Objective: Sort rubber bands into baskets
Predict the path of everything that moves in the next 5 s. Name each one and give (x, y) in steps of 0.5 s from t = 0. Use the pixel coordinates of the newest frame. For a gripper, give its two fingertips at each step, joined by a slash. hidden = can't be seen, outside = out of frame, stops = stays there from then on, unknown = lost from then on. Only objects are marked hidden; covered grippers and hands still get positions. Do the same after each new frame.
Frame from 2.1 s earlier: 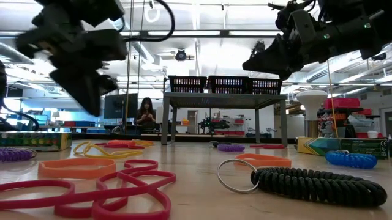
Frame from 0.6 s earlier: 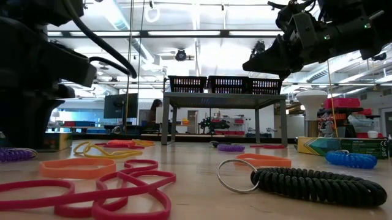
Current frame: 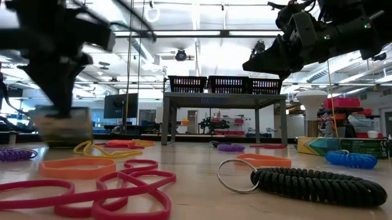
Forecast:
yellow and green crayon box: (63, 127) (88, 120) (100, 105) (142, 89) (184, 73) (186, 86) (188, 99) (191, 104) (194, 104) (197, 103) (206, 98)
yellow rubber band: (107, 150) (107, 150) (108, 150) (111, 152) (115, 153) stops
robot's left gripper: (70, 113)/(69, 113) (83, 95)/(83, 95) (98, 68)/(98, 67) (151, 28)/(151, 28) (182, 34)/(182, 33) (191, 40)/(191, 39) (195, 54)/(195, 54) (203, 68)/(203, 68) (204, 69)/(204, 69) (203, 68)/(203, 68) (199, 58)/(199, 58)
robot's right gripper: (243, 67)/(243, 67) (243, 67)/(243, 67) (243, 67)/(243, 67) (243, 67)/(243, 67) (243, 68)/(243, 68) (243, 67)/(243, 68) (243, 60)/(242, 60) (239, 48)/(239, 48) (223, 62)/(225, 69) (214, 76)/(219, 83) (215, 75)/(211, 84)

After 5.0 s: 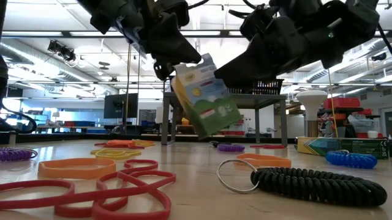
yellow and green crayon box: (206, 98) (213, 90) (210, 87) (214, 67) (223, 41) (237, 18) (243, 10) (235, 11) (230, 15) (217, 27) (207, 37)
robot's left gripper: (199, 58)/(199, 58) (199, 52)/(199, 51) (196, 40)/(194, 33) (173, 15)/(153, 23) (197, 7)/(179, 33) outside/(196, 23) outside/(207, 16) outside/(203, 13) outside/(208, 9) (207, 7)/(200, 22) (198, 19)/(191, 31)
robot's right gripper: (215, 75)/(211, 84) (218, 73)/(213, 80) (215, 73)/(212, 78) (219, 45)/(213, 54) (229, 22)/(221, 34) (236, 9)/(227, 24) outside/(227, 9) (230, 3)/(222, 18) (229, 4)/(221, 18) (223, 10)/(209, 41) (220, 18)/(212, 46)

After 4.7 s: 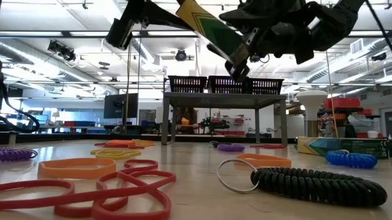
yellow and green crayon box: (213, 32) (203, 40) (187, 65) (162, 80) (133, 114) (129, 120) (130, 121) (131, 121) (131, 121) (132, 121) (133, 109)
robot's left gripper: (202, 15)/(195, 28) (195, 24)/(188, 36) (179, 51)/(172, 55) (159, 72)/(156, 70) (131, 103)/(127, 103) (134, 103)/(127, 102) (145, 86)/(133, 85) (144, 66)/(131, 63) (148, 89)/(132, 89) (142, 100)/(132, 101) (142, 109)/(133, 110)
robot's right gripper: (221, 17)/(209, 47) (237, 13)/(228, 40) (261, 48)/(261, 48) (258, 50)/(258, 50) (254, 60)/(254, 60) (255, 58)/(255, 59) (255, 59)/(255, 59) (255, 59)/(255, 59) (255, 58)/(255, 58) (254, 57)/(254, 57) (254, 60)/(254, 60)

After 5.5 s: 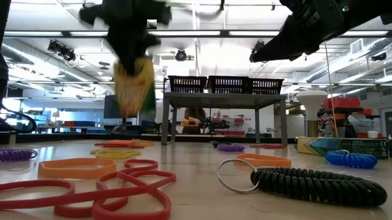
yellow and green crayon box: (134, 87) (162, 63) (181, 59) (184, 66) (187, 73) (187, 76) (188, 78) stops
robot's left gripper: (140, 74)/(135, 73) (167, 38)/(166, 37) (181, 60)/(181, 61) (185, 68)/(185, 68) (188, 73)/(187, 74) (188, 75)/(188, 76) (188, 75)/(187, 76) (186, 68)/(186, 71) (183, 36)/(183, 32) (179, 55)/(179, 54) (163, 54)/(163, 53)

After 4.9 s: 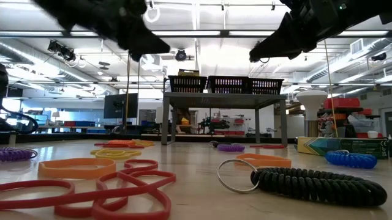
blue coil keychain: (351, 159) (351, 159) (351, 159) (351, 159) (351, 159) (351, 159) (351, 159) (339, 144) (288, 140) (224, 152) (224, 152)
robot's left gripper: (169, 50)/(169, 49) (160, 62)/(160, 62) (157, 51)/(157, 51) (153, 54)/(153, 53) (153, 55)/(153, 54) (154, 44)/(153, 43) (154, 45)/(154, 44) (154, 47)/(154, 46) stops
robot's right gripper: (250, 54)/(250, 55) (235, 68)/(235, 68) (233, 68)/(234, 68) (234, 59)/(234, 60) (259, 87)/(256, 91) (305, 110)/(290, 109) (337, 146)/(315, 141) (336, 161)/(322, 158) (281, 79)/(280, 80) (234, 35)/(235, 36) (220, 115)/(221, 116)

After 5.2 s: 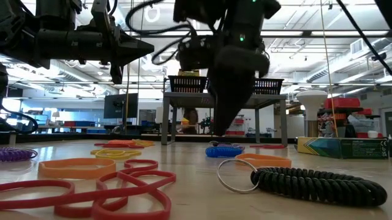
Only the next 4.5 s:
blue coil keychain: (224, 152) (221, 152) (228, 134) (242, 105) (256, 75) hidden hidden hidden hidden hidden
robot's right gripper: (219, 135)/(217, 134) (220, 155)/(217, 153) (214, 122)/(213, 122) (236, 36)/(236, 37) (257, 73)/(258, 73) (256, 88)/(259, 87) (250, 54)/(253, 55) (240, 44)/(240, 44) (270, 67)/(270, 67) (268, 79)/(268, 80)

